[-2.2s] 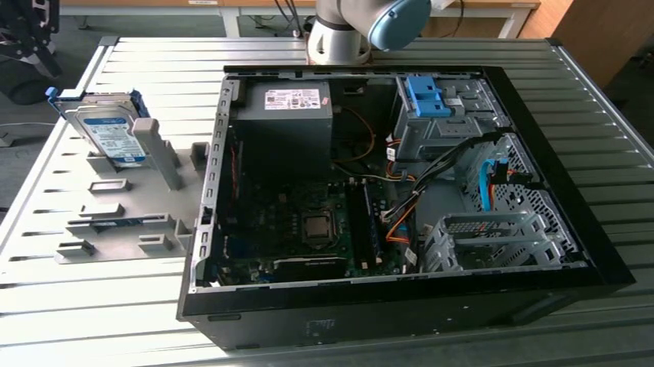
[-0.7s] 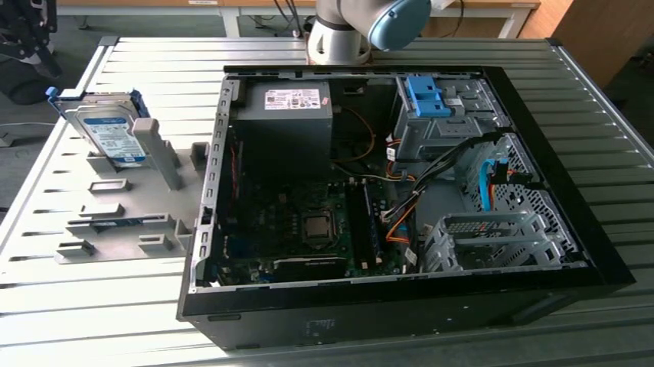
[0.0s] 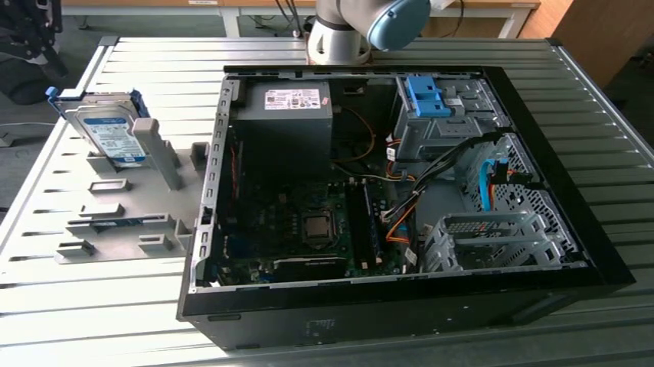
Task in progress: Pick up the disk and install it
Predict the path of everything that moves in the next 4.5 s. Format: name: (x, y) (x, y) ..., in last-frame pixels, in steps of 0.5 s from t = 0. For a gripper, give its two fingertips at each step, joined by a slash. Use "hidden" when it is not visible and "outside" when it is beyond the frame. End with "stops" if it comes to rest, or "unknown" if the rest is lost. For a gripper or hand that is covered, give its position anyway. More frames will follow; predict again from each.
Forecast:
black robot gripper: (61, 74)/(57, 32) (61, 76)/(56, 33) (60, 76)/(55, 34) (57, 86)/(64, 59) (55, 95)/(71, 80) (59, 100)/(73, 83) (61, 103)/(75, 85) (63, 105)/(76, 86) (65, 107)/(78, 88) (67, 109)/(79, 89)

